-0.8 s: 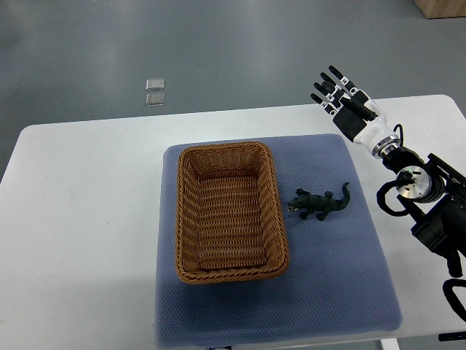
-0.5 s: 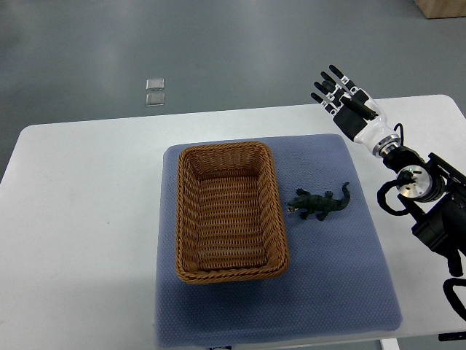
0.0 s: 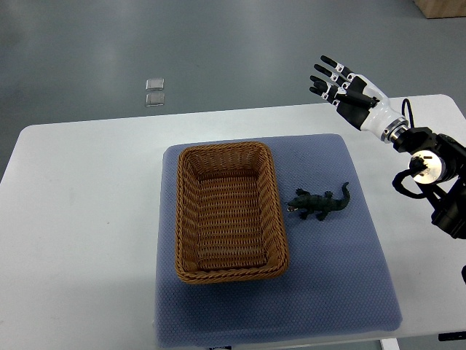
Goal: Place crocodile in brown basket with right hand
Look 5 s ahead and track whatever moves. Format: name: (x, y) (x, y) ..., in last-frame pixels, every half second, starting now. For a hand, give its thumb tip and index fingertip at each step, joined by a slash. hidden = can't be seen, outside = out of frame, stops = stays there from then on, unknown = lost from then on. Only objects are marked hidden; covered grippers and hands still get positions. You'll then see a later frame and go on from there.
dark green toy crocodile: (319, 203) (319, 203) (319, 203) (319, 203) (319, 203) (319, 203) (320, 201) (322, 196) (325, 186) (332, 163) (337, 147)
five-fingered robot hand: (339, 97)/(323, 58) (322, 142)/(291, 99) (345, 186)/(300, 152) (337, 203)/(295, 168) (328, 215)/(290, 178) (322, 219)/(289, 182) (324, 218)/(295, 186) (325, 210)/(301, 185) (327, 198)/(307, 178) (334, 175)/(314, 156) (340, 159)/(319, 140)

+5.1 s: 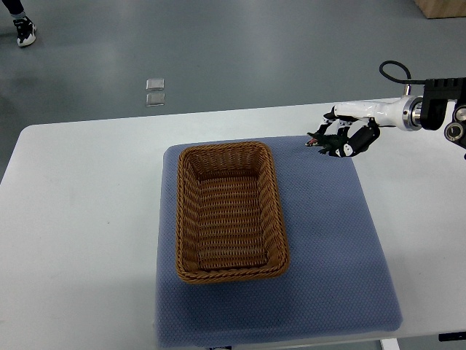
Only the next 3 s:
dark green toy crocodile: (336, 142) (282, 135) (217, 169) (218, 193) (218, 203) (219, 204) (220, 206)
five-fingered robot hand: (339, 154)/(317, 136) (286, 147)/(263, 128) (224, 180)/(200, 160) (223, 202)/(195, 181) (253, 184)/(227, 160) (302, 138)/(285, 112) (352, 92)/(342, 63)

